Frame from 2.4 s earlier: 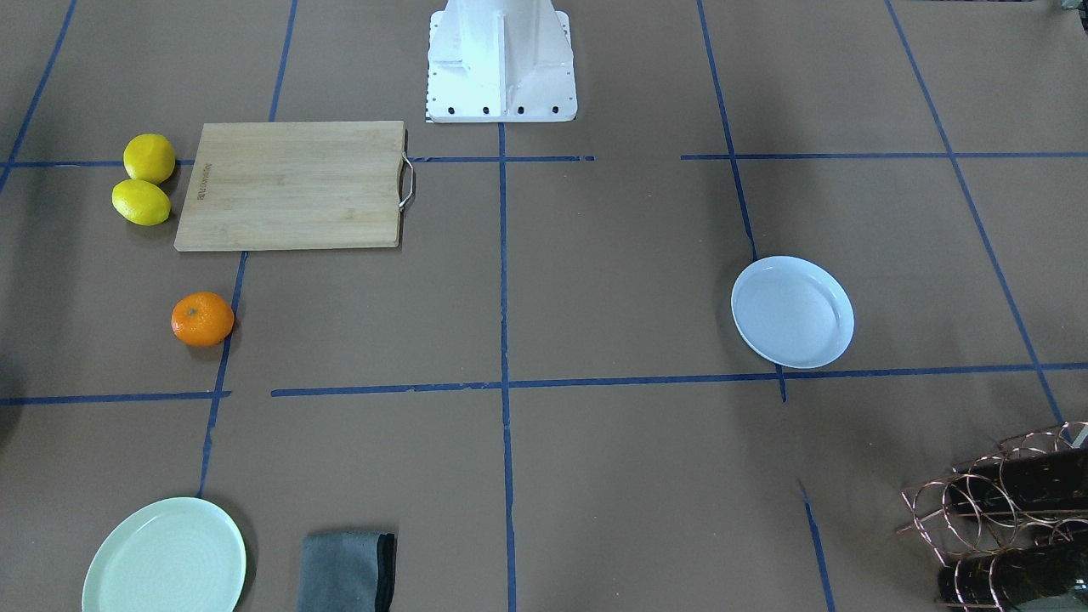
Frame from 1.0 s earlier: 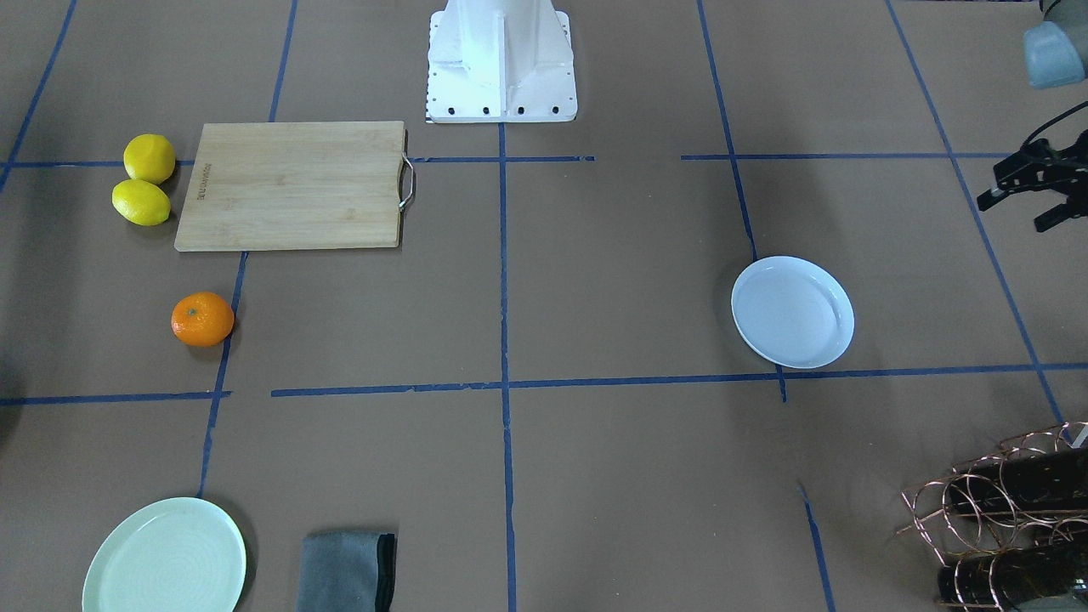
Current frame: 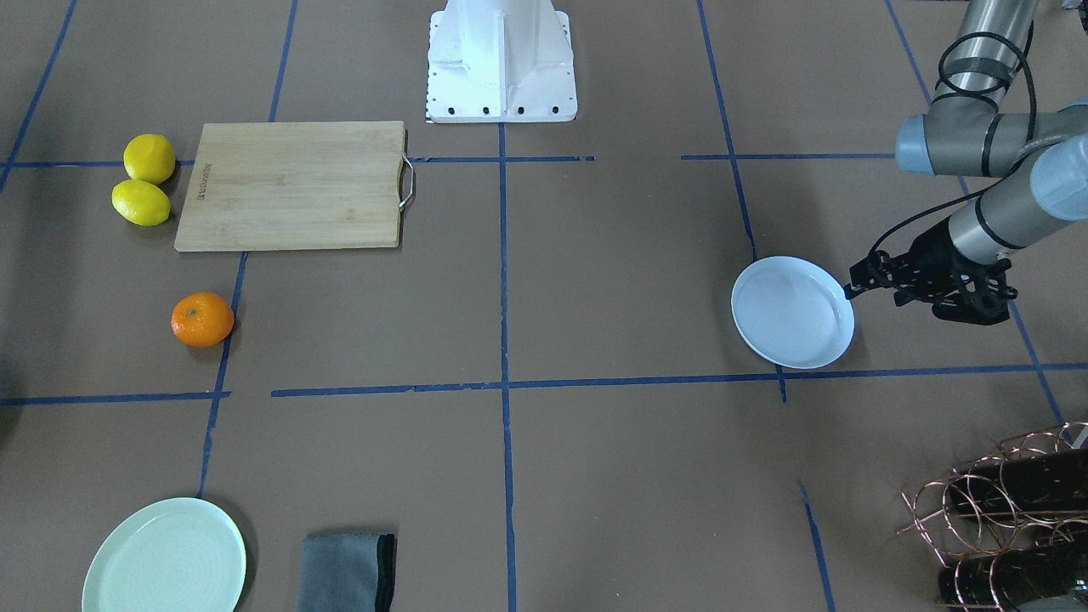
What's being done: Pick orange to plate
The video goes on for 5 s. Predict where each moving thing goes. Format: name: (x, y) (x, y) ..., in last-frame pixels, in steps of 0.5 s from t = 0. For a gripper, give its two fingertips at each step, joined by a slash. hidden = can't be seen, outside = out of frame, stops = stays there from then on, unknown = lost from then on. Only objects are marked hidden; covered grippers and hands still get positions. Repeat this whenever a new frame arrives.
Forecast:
pale blue plate: (792, 311) (758, 316) (725, 321) (691, 326) (604, 314) (511, 299) (500, 302) stops
robot's left gripper: (881, 310)/(836, 304) (850, 312)/(819, 308) (823, 308)/(820, 308) (728, 314)/(727, 314) (581, 288)/(580, 288) (558, 285)/(556, 285) (558, 283)/(553, 283) (567, 278)/(533, 275) (575, 268)/(540, 264) stops
robot's right gripper: outside outside outside outside outside outside outside (9, 254)/outside (172, 296)/(107, 313) (205, 312)/(141, 323) (214, 315)/(151, 326)

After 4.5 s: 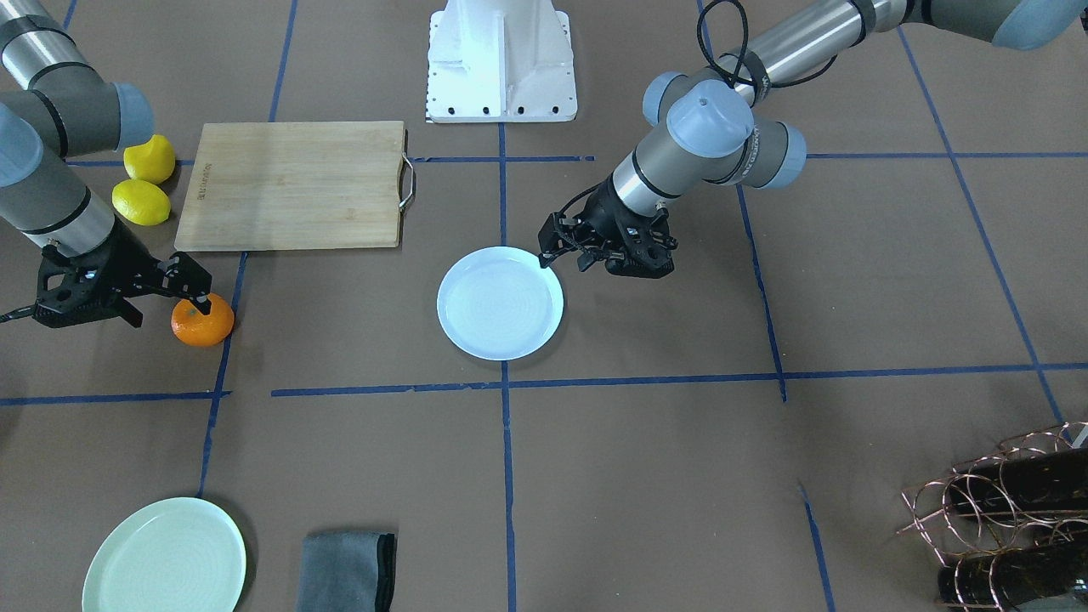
orange: (202, 320) (202, 320) (202, 320) (202, 320) (205, 319) (272, 308) (340, 297) (393, 295) (441, 295) (490, 296) (495, 298)
robot's left gripper: (577, 267)/(542, 263) (577, 266)/(541, 262) (577, 267)/(542, 262) (578, 266)/(541, 262) (578, 264)/(540, 259) (579, 261)/(542, 256) (593, 244)/(556, 237) (629, 231)/(591, 222) stops
robot's right gripper: (205, 312)/(142, 323) (215, 315)/(152, 326) (219, 315)/(156, 327) (229, 316)/(166, 328) (236, 319)/(174, 331) (237, 319)/(185, 329) (336, 307)/(283, 314) (490, 282)/(440, 282) (520, 296)/(471, 293) (520, 307)/(472, 303) (521, 311)/(472, 307)

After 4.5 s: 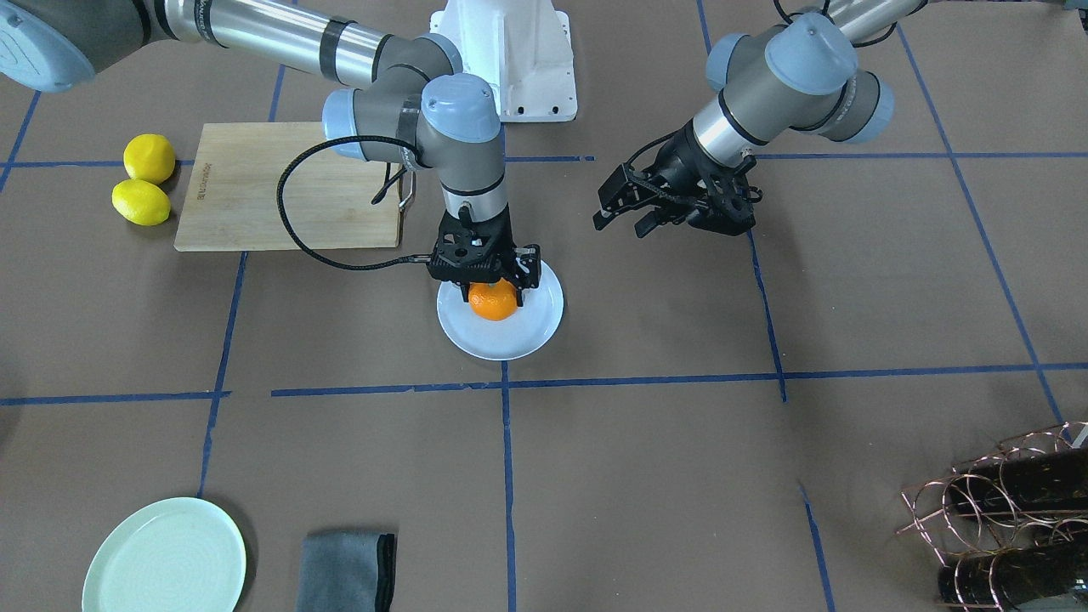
robot's left gripper: (634, 233)/(595, 225) (634, 232)/(595, 224) (634, 231)/(595, 222) (655, 223)/(617, 214) (770, 233)/(721, 216) (977, 236)/(919, 214) outside outside outside outside outside
robot's right gripper: (520, 308)/(472, 303) (521, 312)/(473, 307) (530, 308)/(472, 303) (501, 275)/(441, 275) (283, 259)/(219, 263) outside outside outside outside outside outside

